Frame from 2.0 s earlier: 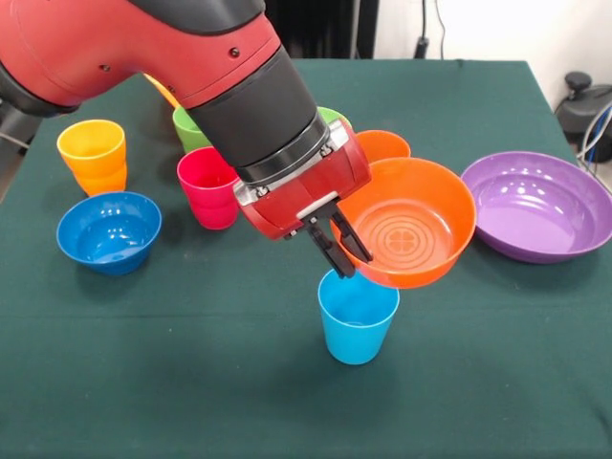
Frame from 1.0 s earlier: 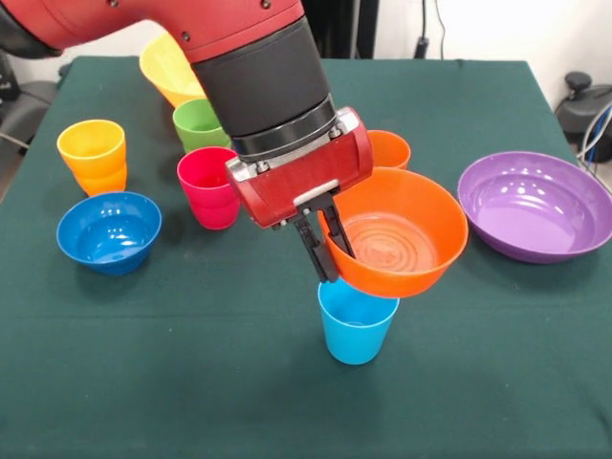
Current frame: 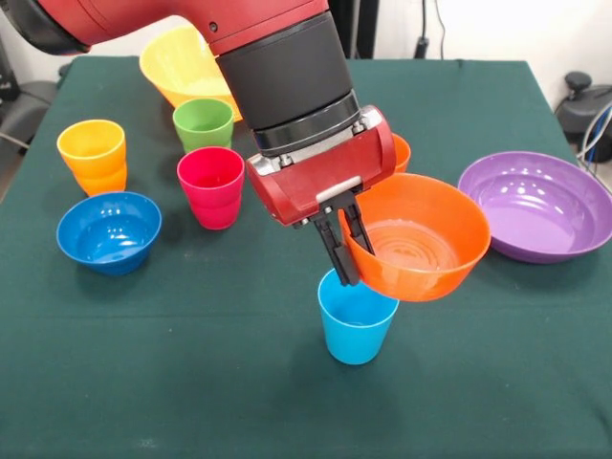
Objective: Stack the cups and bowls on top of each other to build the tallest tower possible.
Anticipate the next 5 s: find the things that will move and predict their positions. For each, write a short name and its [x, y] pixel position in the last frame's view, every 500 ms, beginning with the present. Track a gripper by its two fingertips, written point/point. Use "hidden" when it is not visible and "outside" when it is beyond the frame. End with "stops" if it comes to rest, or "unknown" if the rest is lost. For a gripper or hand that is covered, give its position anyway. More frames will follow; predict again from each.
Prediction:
orange bowl: [414, 237] [411, 240] [393, 244] [379, 247] [378, 245] [378, 245] [379, 246] [390, 254] [399, 262] [398, 268] [392, 269]
gripper: [368, 274]/[368, 274] [365, 276]/[365, 276] [350, 280]/[350, 280] [334, 284]/[334, 284] [331, 282]/[331, 282] [331, 281]/[331, 281] [333, 283]/[333, 283] [340, 288]/[340, 288] [357, 301]/[357, 301] [356, 309]/[356, 309] [349, 309]/[349, 309]

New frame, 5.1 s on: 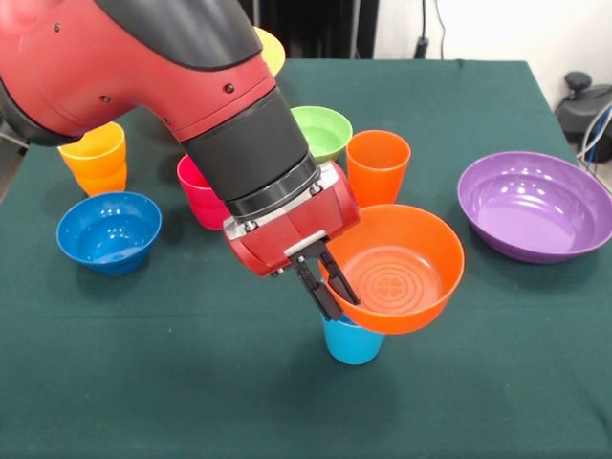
orange bowl: [391, 269] [382, 268] [371, 264] [371, 264] [371, 263] [358, 264] [341, 265] [336, 265] [341, 259] [354, 245] [370, 234]
gripper: [349, 309]/[349, 309] [337, 308]/[337, 308] [324, 303]/[324, 303] [323, 303]/[323, 303] [324, 302]/[324, 302] [312, 302]/[312, 302] [292, 301]/[292, 301] [286, 301]/[286, 301] [293, 296]/[293, 296] [309, 281]/[309, 281] [330, 268]/[330, 268]

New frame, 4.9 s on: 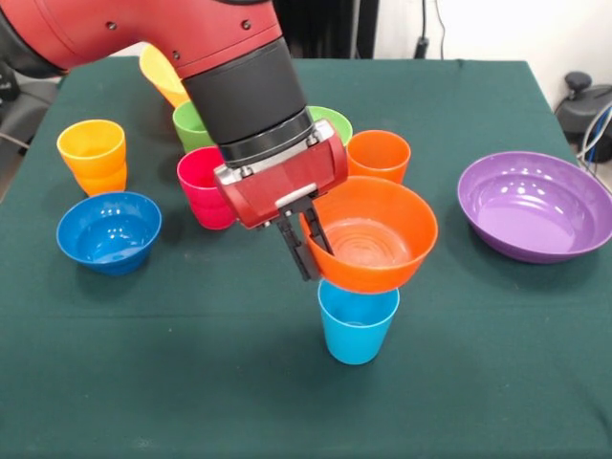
orange bowl: [368, 234] [375, 232] [378, 231] [372, 232] [372, 233] [380, 237] [412, 252] [426, 265] [426, 268] [414, 272] [390, 275]
gripper: [327, 269]/[327, 269] [335, 266]/[335, 266] [337, 266]/[337, 266] [331, 267]/[331, 267] [330, 267]/[330, 267] [337, 273]/[337, 273] [372, 292]/[372, 292] [381, 305]/[381, 305] [379, 307]/[379, 307] [367, 311]/[367, 311] [343, 312]/[343, 312]

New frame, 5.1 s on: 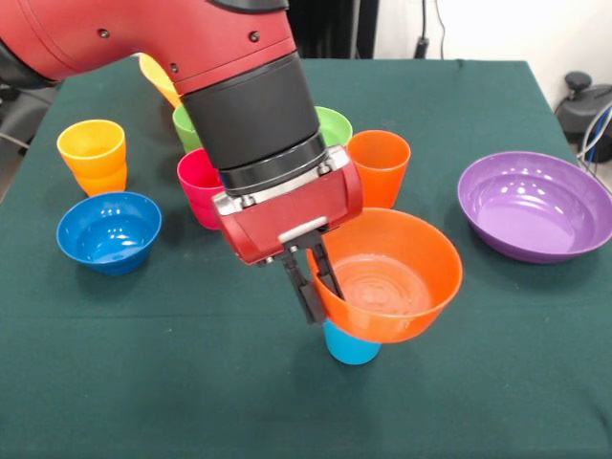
orange bowl: [384, 275] [362, 276] [342, 263] [355, 250] [399, 238] [417, 227] [387, 229] [393, 229] [409, 230] [421, 233] [430, 234]
gripper: [334, 313]/[334, 313] [312, 312]/[312, 312] [293, 297]/[293, 297] [306, 282]/[306, 282] [362, 270]/[362, 270] [372, 261]/[372, 261] [338, 264]/[338, 264] [347, 264]/[347, 264] [363, 265]/[363, 265] [378, 269]/[378, 269] [387, 271]/[387, 271]

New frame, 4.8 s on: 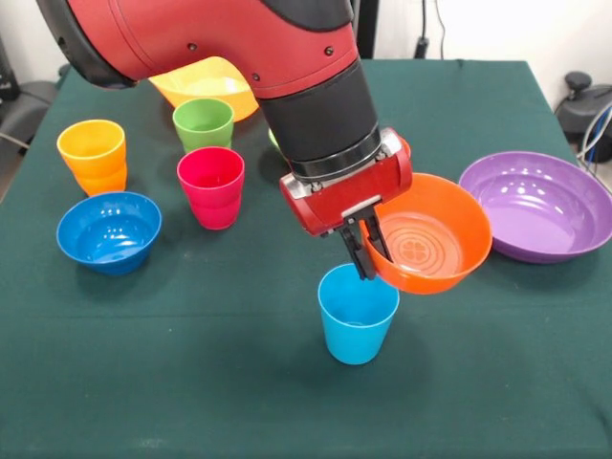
orange bowl: [426, 233] [438, 235] [453, 245] [431, 248] [412, 254] [404, 267] [404, 275] [405, 277] [403, 276] [398, 268] [391, 242]
gripper: [383, 270]/[383, 270] [397, 273]/[397, 273] [412, 283]/[412, 283] [389, 285]/[389, 285] [368, 291]/[368, 291] [355, 308]/[355, 308] [359, 315]/[359, 315] [359, 316]/[359, 316] [359, 316]/[359, 316] [351, 309]/[351, 309] [346, 284]/[346, 284]

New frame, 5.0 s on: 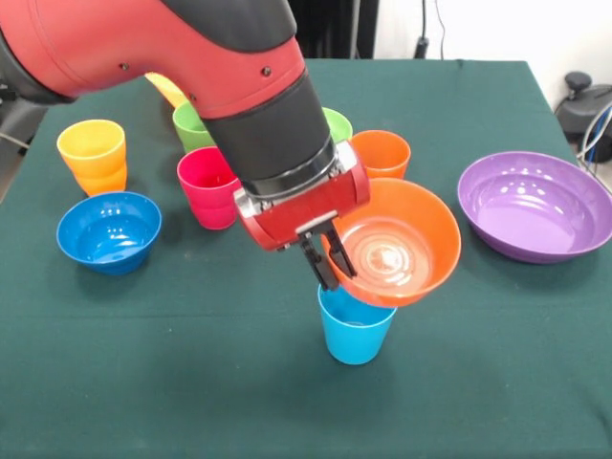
orange bowl: [391, 242] [386, 217] [390, 208] [385, 212] [375, 212] [359, 222] [350, 232] [346, 238] [347, 231] [364, 221] [391, 217]
gripper: [346, 284]/[346, 284] [342, 258]/[342, 258] [348, 247]/[348, 247] [342, 250]/[342, 250] [335, 249]/[335, 249] [317, 260]/[317, 260] [305, 270]/[305, 270] [304, 277]/[304, 277] [303, 271]/[303, 271] [315, 259]/[315, 259] [350, 255]/[350, 255]

